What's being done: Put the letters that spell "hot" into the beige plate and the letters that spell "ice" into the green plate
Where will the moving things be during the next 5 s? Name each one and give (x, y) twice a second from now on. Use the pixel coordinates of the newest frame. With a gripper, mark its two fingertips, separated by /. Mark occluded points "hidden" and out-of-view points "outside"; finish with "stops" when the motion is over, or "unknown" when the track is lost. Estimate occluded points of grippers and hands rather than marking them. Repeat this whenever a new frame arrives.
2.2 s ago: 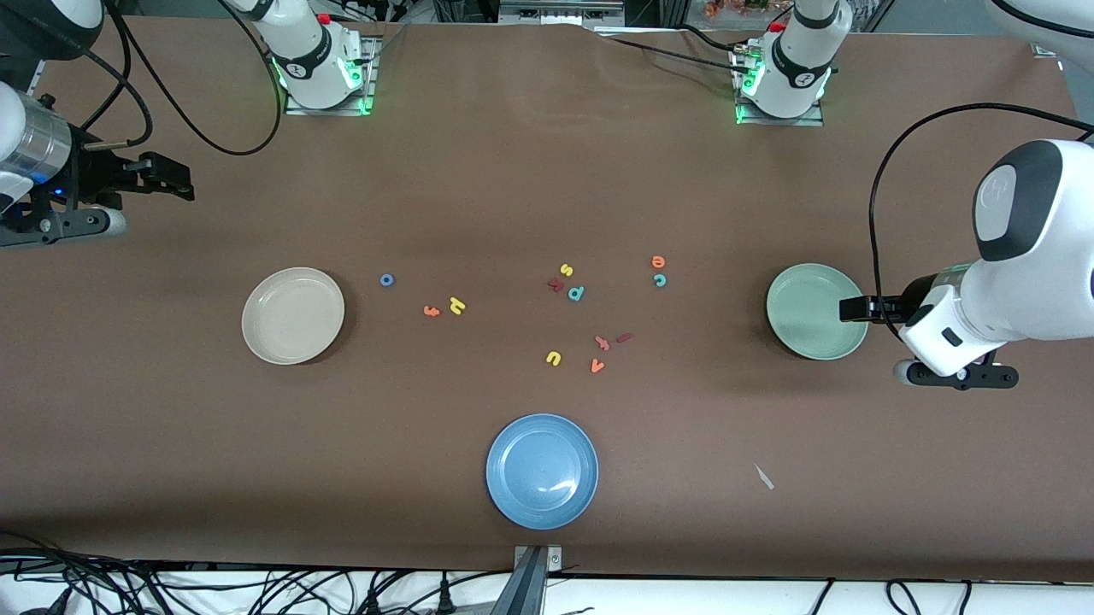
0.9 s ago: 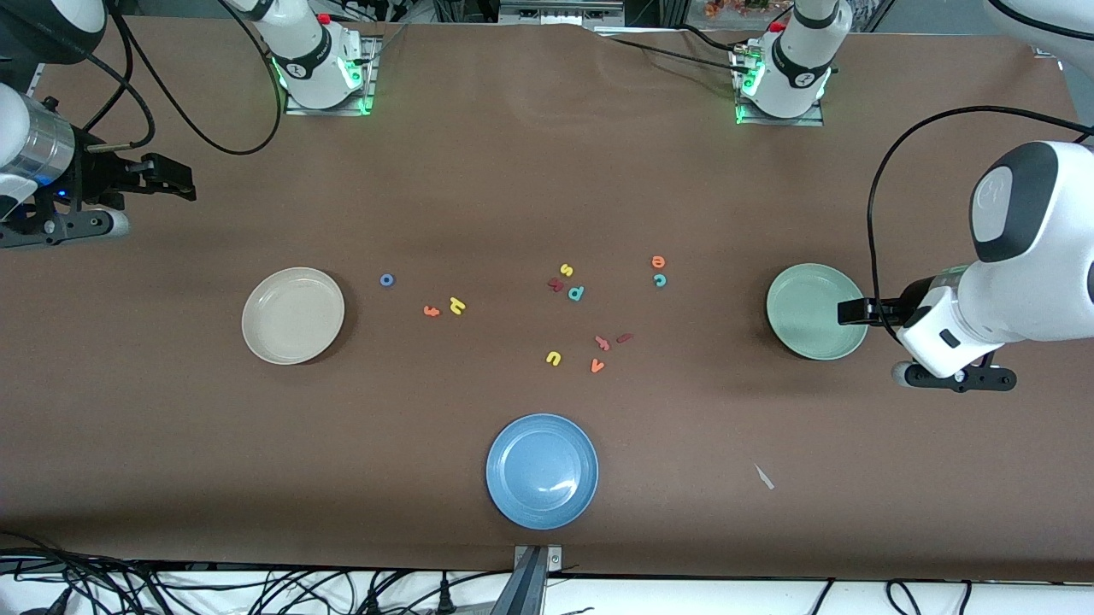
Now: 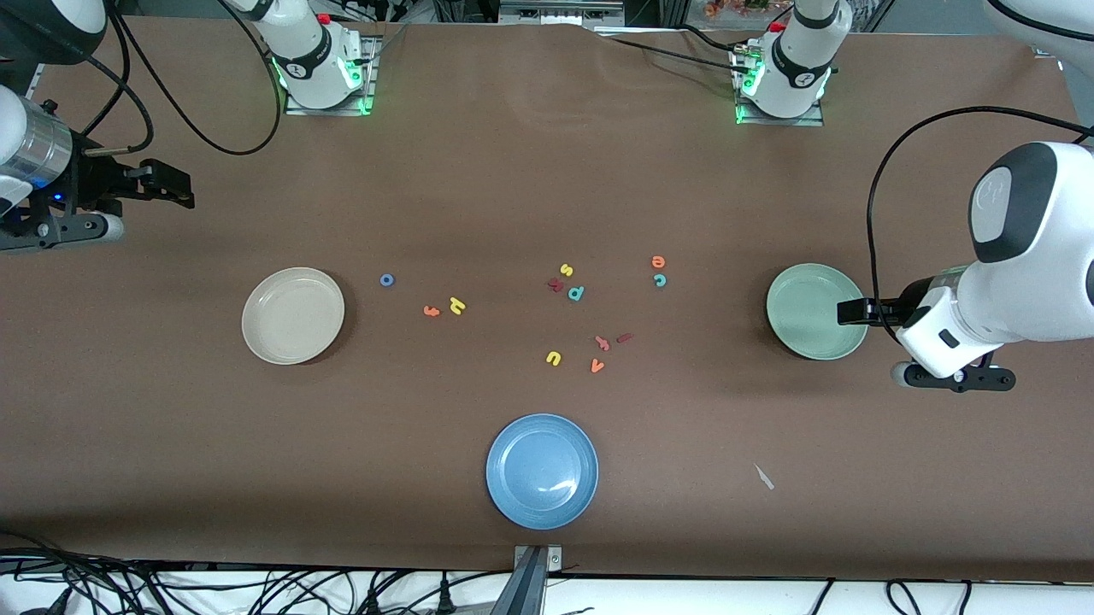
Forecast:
robot's left gripper: (843, 316)/(904, 319) (843, 316)/(904, 319) (837, 315)/(898, 318) (759, 308)/(815, 305) (683, 290)/(732, 284) (648, 264)/(693, 258) (642, 256)/(674, 252) (644, 261)/(670, 258) (650, 263)/(662, 262) (662, 273)/(674, 271) (748, 291)/(761, 291)
robot's right gripper: (124, 210)/(190, 202) (125, 212)/(190, 204) (126, 214)/(191, 206) (143, 231)/(208, 222) (160, 245)/(223, 236) (236, 282)/(294, 275) (301, 305)/(351, 302) (335, 296)/(381, 295) (354, 291)/(398, 291) (362, 289)/(404, 289) (368, 287)/(403, 287)

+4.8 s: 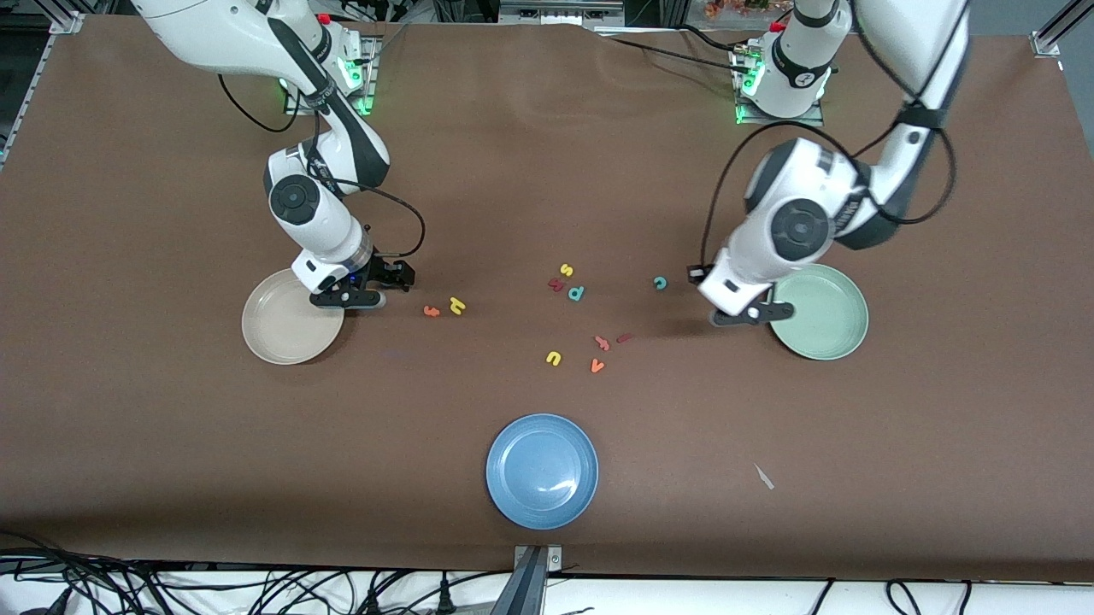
robot's left gripper: (709, 280)/(722, 279) (800, 312)/(814, 313) (794, 326)/(819, 327) (734, 316)/(783, 313) (653, 289)/(697, 277) (641, 284)/(677, 272) (645, 288)/(672, 278) (652, 287)/(665, 282) (660, 298)/(669, 294) (742, 319)/(753, 316) (833, 322)/(844, 322)
robot's right gripper: (365, 288)/(405, 287) (370, 288)/(402, 288) (374, 286)/(402, 285) (377, 286)/(399, 286) (383, 287)/(394, 287) (377, 287)/(389, 287) (313, 299)/(326, 297) (272, 305)/(297, 300) (308, 298)/(339, 295) (383, 289)/(413, 292) (411, 301)/(441, 304)

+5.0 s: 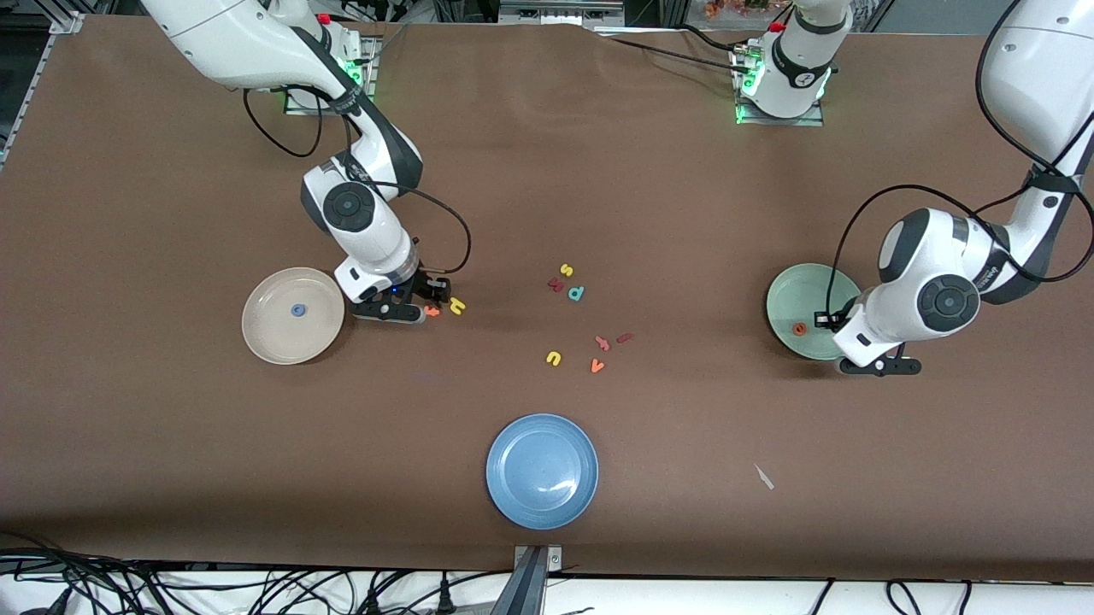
orange letter t: (431, 311) (431, 311) hidden hidden hidden hidden hidden hidden (311, 319) stops
robot's left gripper: (830, 322)/(841, 322) (807, 323)/(842, 325) (716, 317)/(763, 310) (631, 319)/(675, 308) (609, 322)/(649, 320) (612, 333)/(642, 331) (615, 338)/(634, 337) (622, 338)/(626, 338) (631, 344)/(634, 344) (742, 331)/(747, 331) (840, 320)/(843, 320)
robot's right gripper: (410, 301)/(439, 304) (418, 308)/(447, 310) (413, 311)/(441, 314) (417, 313)/(441, 315) (421, 315)/(437, 315) (376, 317)/(393, 317) (287, 315)/(306, 313) (297, 311)/(332, 309) (380, 295)/(413, 300) (423, 295)/(453, 307) (431, 296)/(460, 309)

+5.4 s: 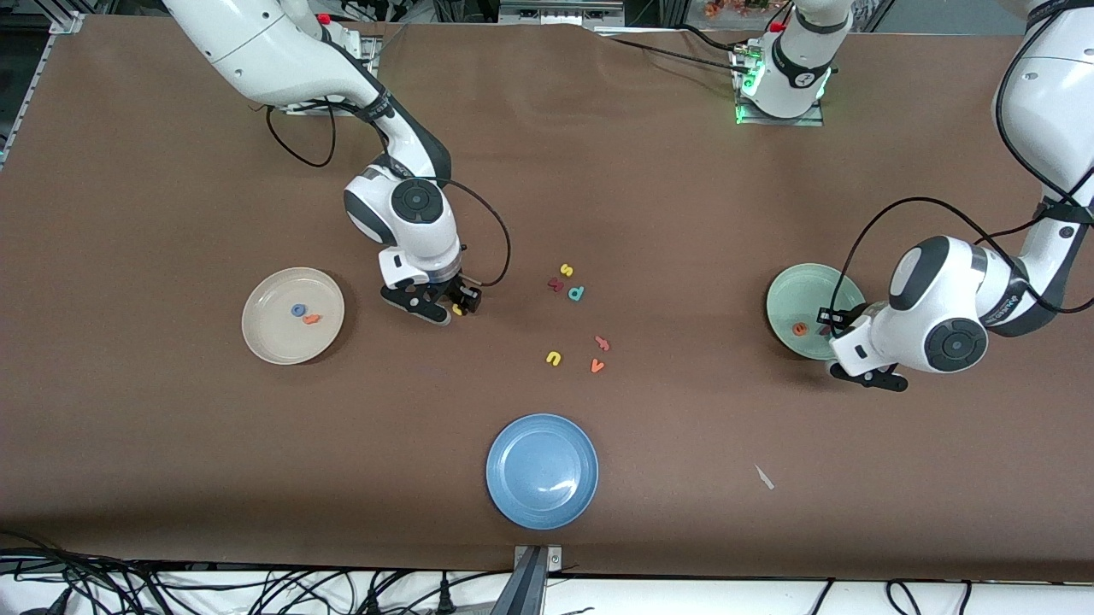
yellow letter h: (456, 306) (456, 306) (456, 306) (456, 306) (453, 306) hidden (328, 299) stops
robot's left gripper: (832, 315)/(848, 318) (852, 309)/(907, 319) (858, 286)/(922, 298) (842, 282)/(911, 292) (848, 294)/(917, 299) (918, 328)/(981, 319) (918, 321)/(981, 311) (952, 323)/(1014, 311) stops
robot's right gripper: (436, 298)/(465, 311) (437, 299)/(465, 312) (439, 298)/(467, 311) (447, 302)/(464, 310) (445, 307)/(460, 313) (360, 317)/(378, 320) (293, 305)/(318, 305) (279, 291)/(328, 294) (262, 259)/(317, 265) (186, 235)/(246, 240) (150, 233)/(211, 238)

